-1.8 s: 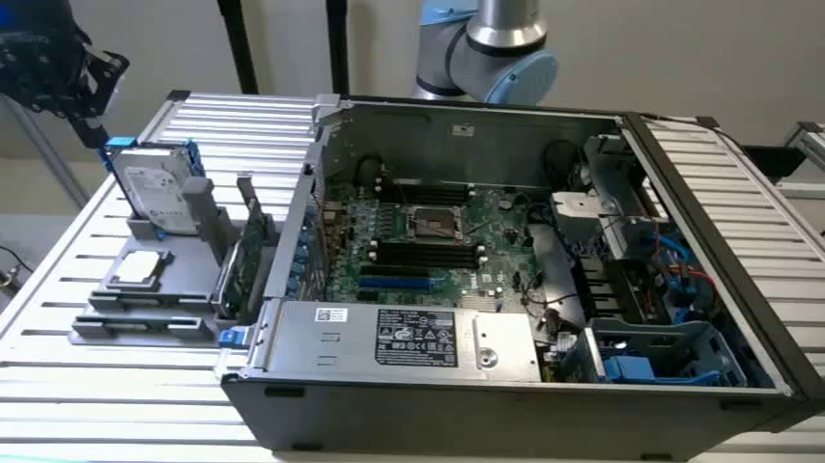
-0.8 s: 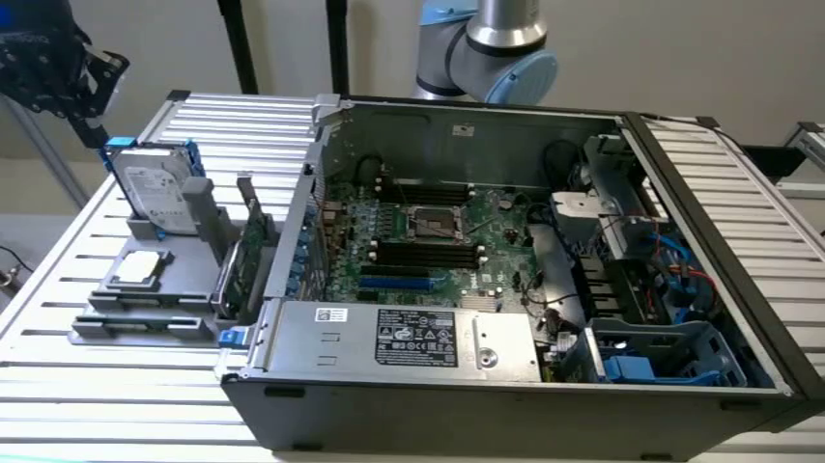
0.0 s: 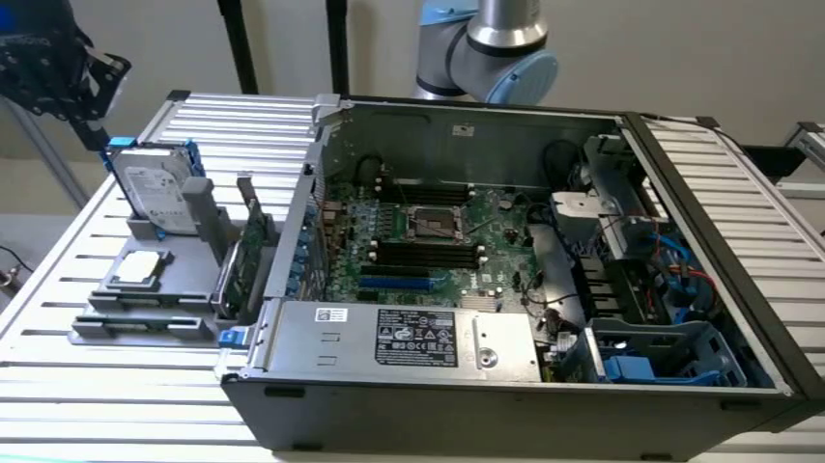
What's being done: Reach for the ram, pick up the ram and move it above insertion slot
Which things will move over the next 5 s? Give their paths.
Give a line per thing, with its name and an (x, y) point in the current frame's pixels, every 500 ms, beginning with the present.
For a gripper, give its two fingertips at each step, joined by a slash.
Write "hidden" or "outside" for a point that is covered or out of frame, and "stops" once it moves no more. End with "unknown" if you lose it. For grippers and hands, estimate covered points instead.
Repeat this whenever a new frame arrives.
gripper: (101, 145)/(100, 145) (105, 153)/(104, 153) (105, 166)/(104, 166) (104, 181)/(103, 181) (104, 197)/(103, 197) (105, 213)/(105, 213) (105, 226)/(105, 226) stops

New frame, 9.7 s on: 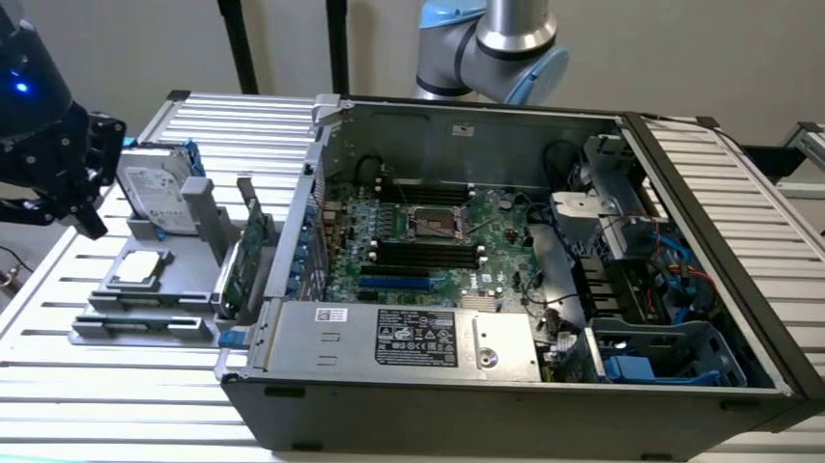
gripper: (97, 233)/(96, 233) (96, 234)/(95, 235) (96, 235)/(95, 236) (95, 236)/(95, 237) (97, 236)/(96, 236) (99, 234)/(98, 235) (103, 229)/(94, 241) (108, 226)/(91, 248) (113, 232)/(95, 254) (117, 239)/(100, 261) (121, 245)/(105, 267)

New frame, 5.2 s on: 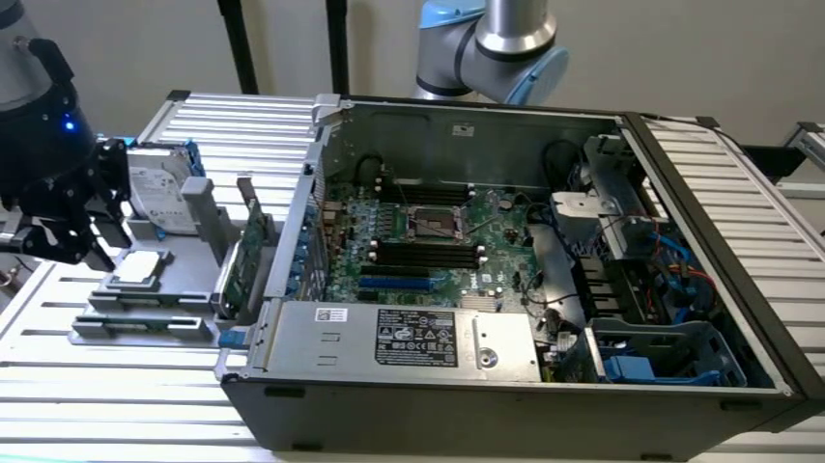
gripper: (122, 247)/(107, 269) (125, 253)/(110, 275) (127, 259)/(113, 281) (131, 264)/(118, 286) (134, 270)/(121, 291) (138, 275)/(125, 297) (140, 280)/(128, 302) (143, 285)/(131, 306) (145, 290)/(134, 311) (147, 294)/(137, 316) (150, 299)/(139, 320)

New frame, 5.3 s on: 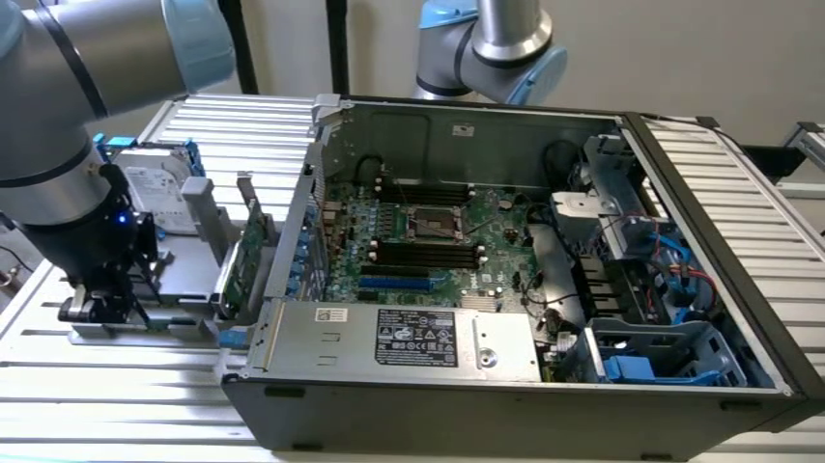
gripper: (151, 302)/(140, 323) (152, 306)/(143, 327) (154, 311)/(144, 331) (153, 313)/(144, 333) (151, 313)/(142, 334) (148, 319)/(144, 328) stops

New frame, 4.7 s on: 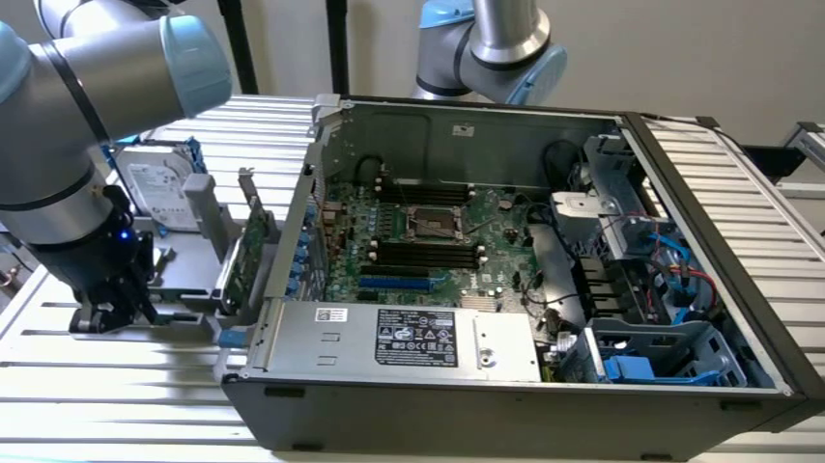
green RAM stick: (142, 319) (141, 317) (140, 314) (138, 311) (135, 306) (131, 299) (126, 289) (129, 278) (135, 260) (140, 246) (147, 231)
gripper: (147, 321)/(146, 323) (146, 319)/(145, 322) (145, 317)/(144, 319) (143, 313)/(142, 315) (141, 308)/(140, 311) (138, 302)/(137, 304) (133, 290)/(132, 293) (134, 277)/(133, 279) (139, 263)/(138, 265) (146, 248)/(145, 250) (154, 231)/(153, 234)

